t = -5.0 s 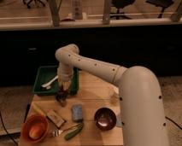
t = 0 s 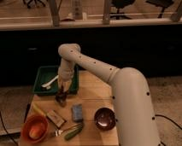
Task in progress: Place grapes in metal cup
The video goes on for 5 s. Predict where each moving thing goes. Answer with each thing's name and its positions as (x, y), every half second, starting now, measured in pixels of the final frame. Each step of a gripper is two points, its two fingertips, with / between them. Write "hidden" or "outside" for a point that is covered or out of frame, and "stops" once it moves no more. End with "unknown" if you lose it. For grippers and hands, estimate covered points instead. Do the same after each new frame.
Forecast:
dark purple grapes: (62, 93) (62, 93) (62, 93) (62, 93) (62, 93) (62, 92) (62, 92) (62, 93) (61, 94) (61, 96) (60, 97)
robot's right gripper: (63, 92)/(62, 91) (64, 92)/(61, 90) (64, 92)/(62, 90) (64, 91)/(62, 90) (64, 91)/(62, 90) (65, 91)/(62, 89) (65, 90)/(63, 89) (64, 91)/(63, 90) (63, 93)/(62, 93) (67, 97)/(57, 92) (69, 99)/(53, 90)

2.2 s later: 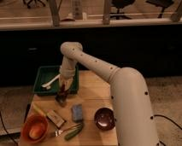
dark purple grapes: (62, 93) (62, 92) (62, 92) (62, 94) (61, 95) (60, 96) (60, 97) (60, 98) stops
robot's right gripper: (64, 91)/(62, 89) (65, 90)/(63, 89) (65, 90)/(63, 89) (63, 92)/(62, 91) (65, 95)/(60, 93) (69, 98)/(55, 91) (69, 99)/(53, 90) stops

